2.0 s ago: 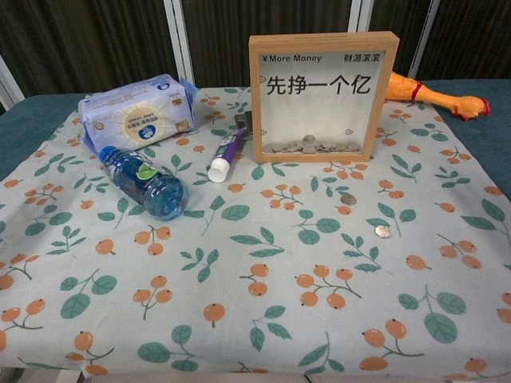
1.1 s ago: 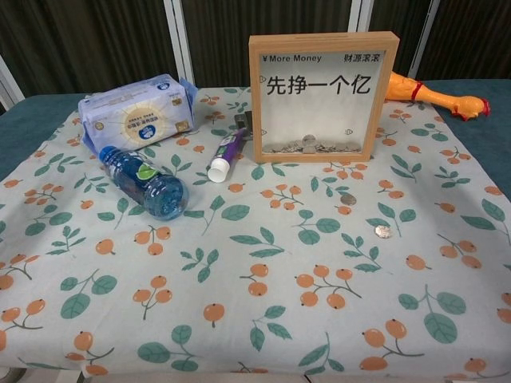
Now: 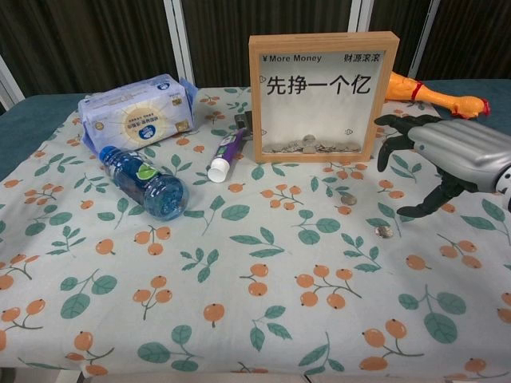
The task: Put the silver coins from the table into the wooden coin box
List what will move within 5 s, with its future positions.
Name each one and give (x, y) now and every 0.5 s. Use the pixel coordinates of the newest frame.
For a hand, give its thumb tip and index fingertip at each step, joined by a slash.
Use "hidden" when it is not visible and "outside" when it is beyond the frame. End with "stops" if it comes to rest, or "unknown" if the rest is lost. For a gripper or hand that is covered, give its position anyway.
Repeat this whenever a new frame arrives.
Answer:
silver coin: (348, 199) (348, 199) (348, 199) (348, 199) (348, 200) (351, 201) (359, 206) (362, 206) (360, 203) (342, 170) (323, 32)
five-fingered robot hand: (398, 211)/(381, 169) (378, 212)/(370, 182) (368, 217)/(358, 188) (363, 214)/(352, 193) (359, 213)/(347, 196) (358, 211)/(349, 200) (359, 209)/(358, 202) (360, 207)/(357, 198) (358, 201)/(358, 197) (343, 166)/(343, 163) (326, 31)/(326, 30)

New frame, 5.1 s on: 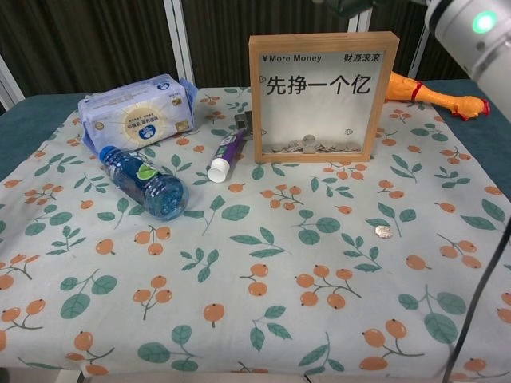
silver coin: (319, 0) hidden (329, 23) (330, 30) (324, 80) (317, 144) stops
five-fingered robot hand: (323, 0)/(323, 0) (329, 7)/(327, 6) (330, 19)/(328, 17) (330, 26)/(330, 23) (337, 18)/(335, 15) (365, 37)/(351, 13) (433, 191)/(387, 84) (436, 254)/(391, 164) (427, 259)/(395, 199) (416, 252)/(399, 215) (404, 247)/(391, 220)

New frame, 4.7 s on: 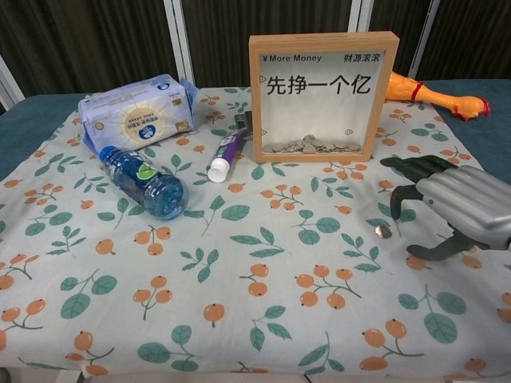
silver coin: (383, 231) (383, 231) (383, 231) (384, 232) (386, 234) (390, 235) (389, 232) (389, 225) (390, 113) (374, 18) (348, 12)
five-fingered robot hand: (409, 248)/(396, 218) (401, 246)/(388, 221) (394, 244)/(381, 225) (391, 242)/(379, 229) (389, 239)/(382, 231) (389, 239)/(385, 229) (388, 233)/(386, 228) (388, 226)/(387, 222) (389, 111)/(391, 107) (375, 15)/(377, 13) (350, 9)/(350, 8)

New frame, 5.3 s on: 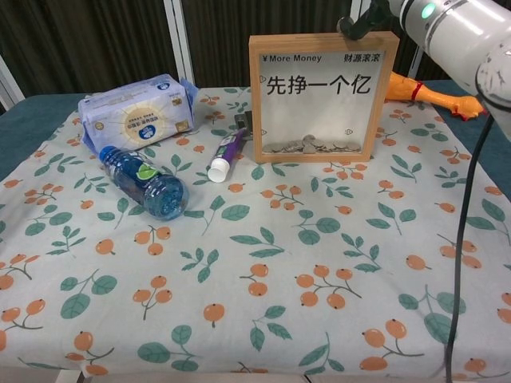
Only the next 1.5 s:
silver coin: (345, 26) (340, 32) (329, 140) (329, 140)
five-fingered robot hand: (345, 23)/(346, 19) (340, 30)/(342, 25) (378, 22)/(367, 0) outside

